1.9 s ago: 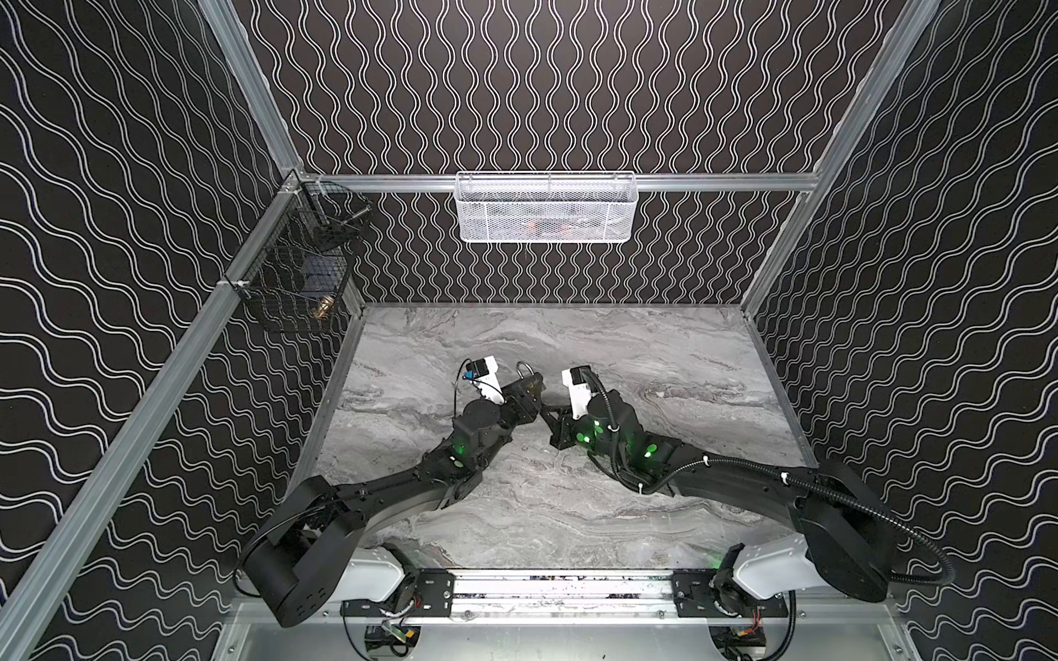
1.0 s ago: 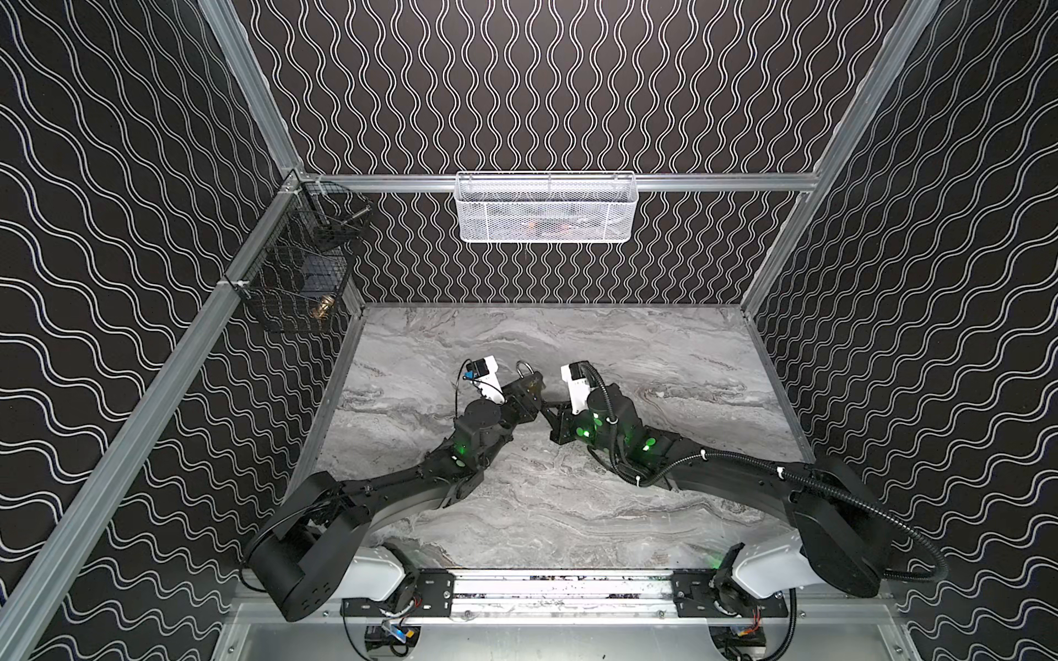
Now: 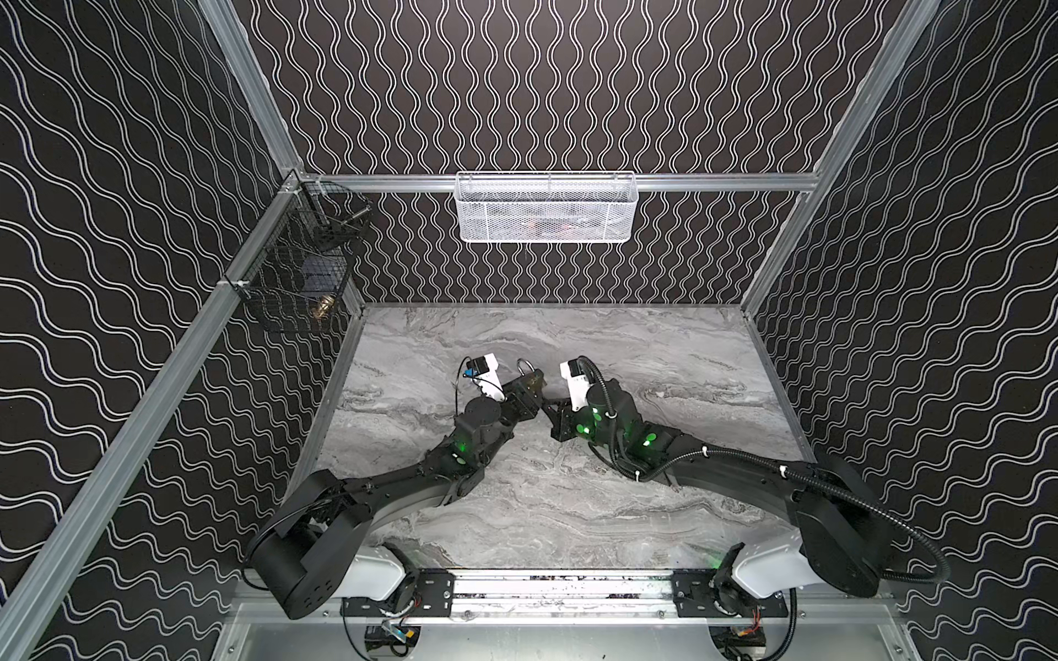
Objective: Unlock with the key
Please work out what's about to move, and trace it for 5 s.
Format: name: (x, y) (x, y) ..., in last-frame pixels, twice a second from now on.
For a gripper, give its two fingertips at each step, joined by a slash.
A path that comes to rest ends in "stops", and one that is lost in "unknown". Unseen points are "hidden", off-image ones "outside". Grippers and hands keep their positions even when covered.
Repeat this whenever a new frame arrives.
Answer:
robot's left gripper: (529, 378)/(541, 374) (531, 383)/(542, 378) (537, 379)/(548, 374) (553, 378)/(563, 375) (551, 381)/(561, 379) (540, 372)/(550, 369) (533, 374)/(542, 369) stops

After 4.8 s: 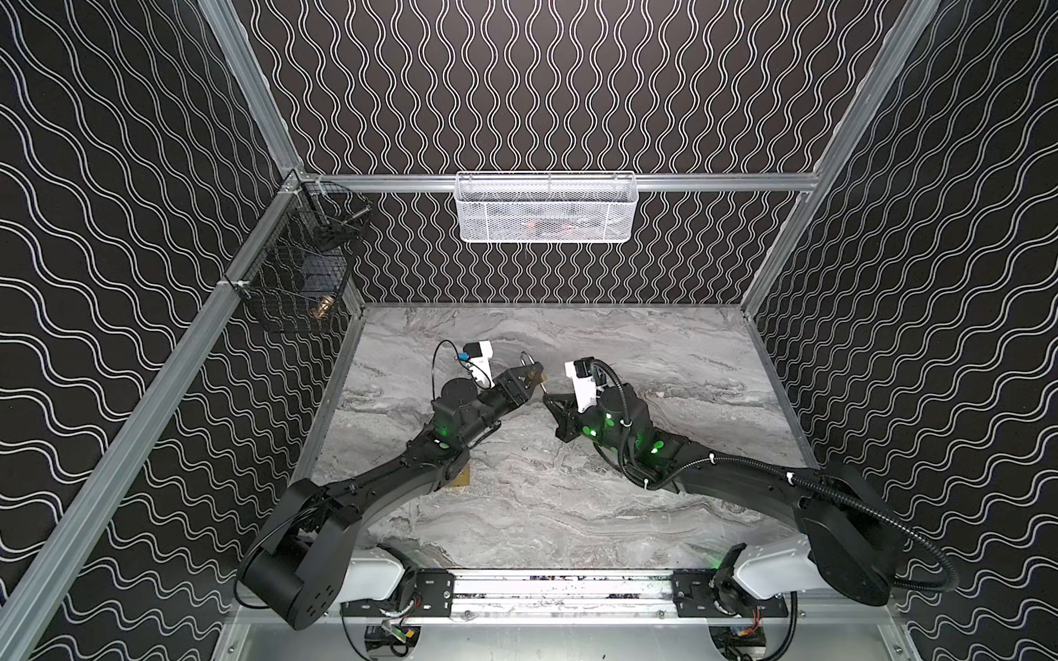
robot's left gripper: (532, 372)/(540, 367) (532, 373)/(542, 368) (525, 379)/(536, 375) (519, 377)/(530, 371) (519, 373)/(530, 367) (519, 371)/(529, 365) (521, 369)/(531, 363) (526, 369)/(536, 364) (528, 381)/(537, 372) (529, 386)/(539, 377) (532, 394)/(543, 388)

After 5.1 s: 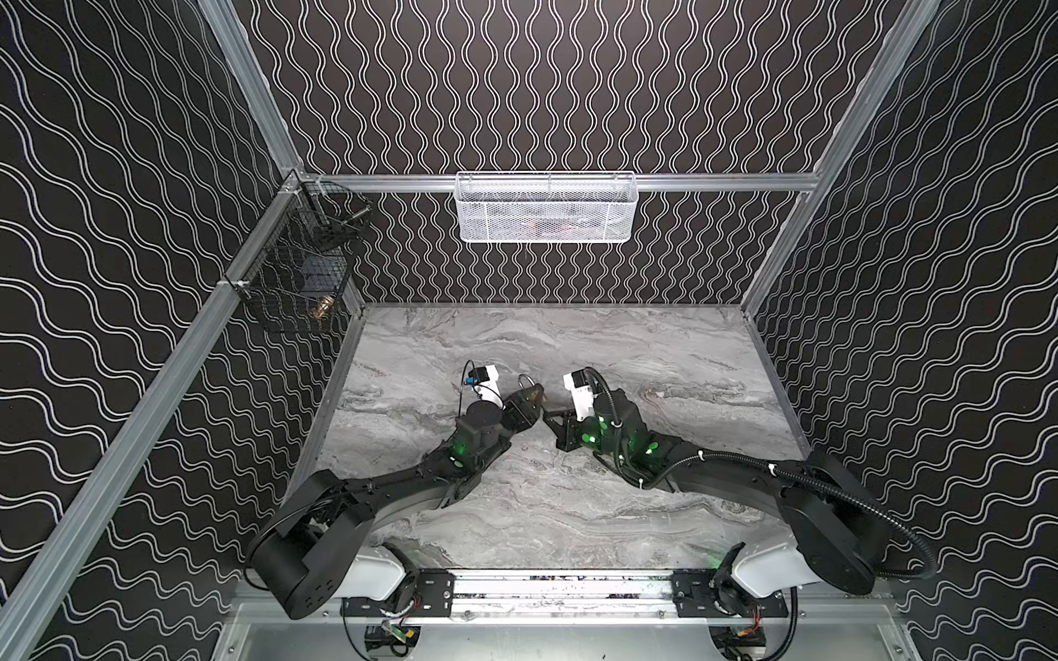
small brass padlock: (531, 390) (527, 416) (515, 442) (504, 451) (503, 454) (502, 454) (501, 454) (499, 453) hidden hidden hidden
small silver key: (542, 408) (539, 434) (531, 456) (525, 472) (518, 469) (516, 465) (512, 462) (513, 458) (515, 452) (517, 448) (520, 444)
robot's left gripper: (531, 395)/(542, 389) (528, 423)/(537, 414) (507, 450)/(517, 437) (501, 460)/(508, 443) (499, 462)/(505, 445) (498, 460)/(505, 443) (498, 459)/(505, 442) (499, 455)/(505, 438) (501, 448)/(509, 432) stops
robot's right gripper: (543, 415)/(543, 415) (543, 440)/(543, 440) (536, 458)/(536, 458) (533, 478)/(533, 478) (524, 474)/(524, 473) (519, 468)/(519, 468) (518, 465)/(518, 465) (517, 461)/(517, 460) (517, 454)/(518, 454) stops

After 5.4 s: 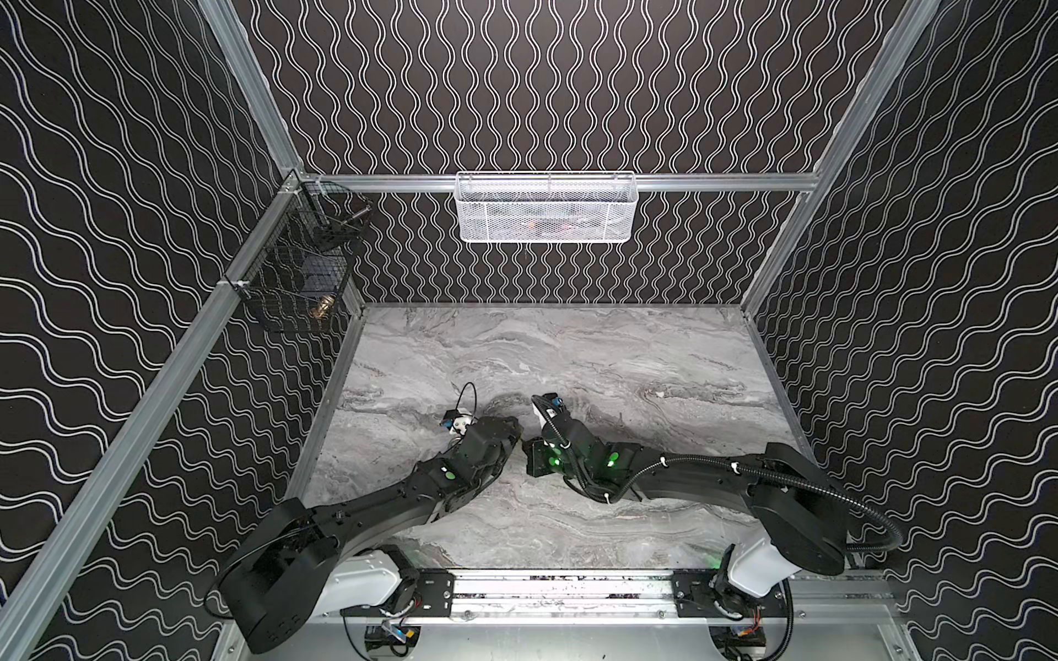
small brass padlock: (512, 430) (524, 423) (531, 423) (532, 420) (541, 417) (551, 404) (560, 392) (555, 385) (555, 385) (549, 383) (536, 395)
small silver key: (522, 441) (529, 435) (536, 436) (540, 434) (547, 429) (557, 420) (567, 411) (564, 405) (563, 405) (557, 405) (544, 416)
robot's left gripper: (511, 437)/(518, 422) (523, 430)/(530, 417) (530, 430)/(537, 418) (531, 425)/(539, 415) (539, 424)/(547, 416) (524, 408)/(534, 401) (536, 393)/(544, 399) (555, 388)/(558, 396) (559, 384)/(559, 387) (548, 376)/(550, 376) (534, 389)/(539, 389)
robot's right gripper: (522, 445)/(522, 445) (529, 433)/(529, 433) (530, 439)/(539, 435) (533, 433)/(548, 427) (539, 425)/(540, 424) (559, 412)/(562, 411) (558, 406)/(561, 404) (551, 400)/(552, 398) (552, 400)/(553, 398) (561, 404)/(578, 395) (541, 410)/(550, 404)

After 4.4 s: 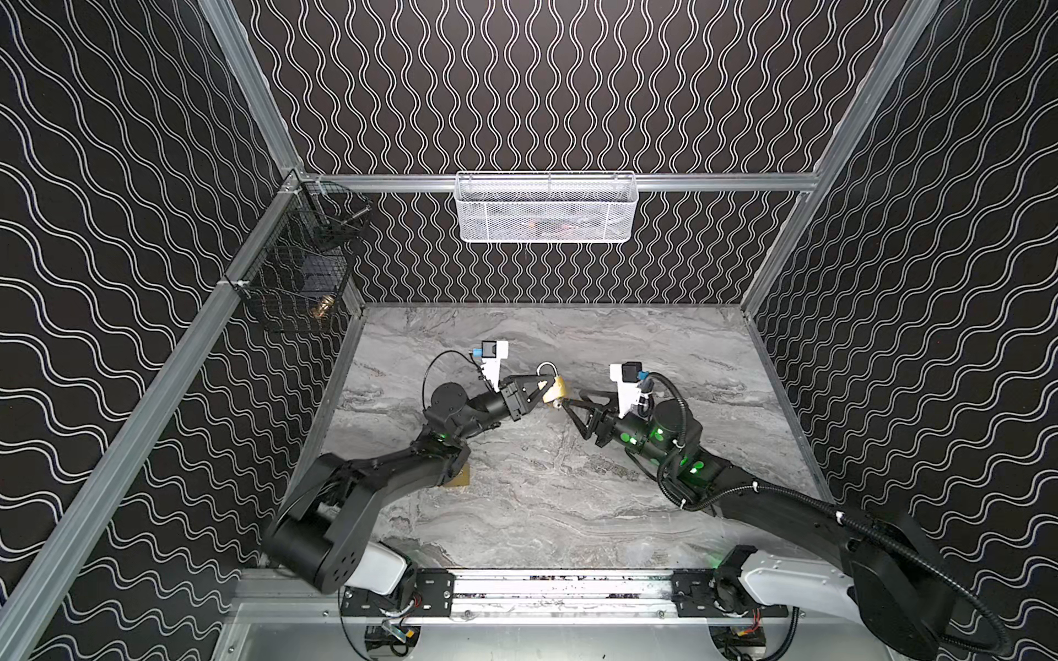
small brass padlock: (550, 382) (537, 393) (533, 395) (527, 391) (534, 407) (548, 410) (553, 411) (561, 389) (568, 378) (571, 371) (560, 354)
small silver key: (559, 403) (546, 415) hidden hidden (542, 433) (555, 433) (559, 436) (564, 411) (570, 398) (572, 389) (560, 372)
robot's left gripper: (550, 377)/(552, 378) (535, 388)/(540, 387) (531, 389)/(536, 388) (528, 388)/(533, 387) (528, 402)/(532, 402) (551, 404)/(553, 406) (554, 408)/(556, 411) (519, 384)/(545, 395) (494, 397)/(530, 404) (486, 394)/(523, 403) (481, 395)/(519, 404)
robot's right gripper: (563, 402)/(579, 392) (540, 410)/(552, 403) (534, 416)/(545, 408) (534, 409)/(534, 409) (569, 388)/(587, 379) (545, 395)/(551, 383) (543, 390)/(543, 390) (547, 380)/(547, 379) (578, 365)/(579, 365) (563, 357)/(564, 357) (550, 329)/(551, 329)

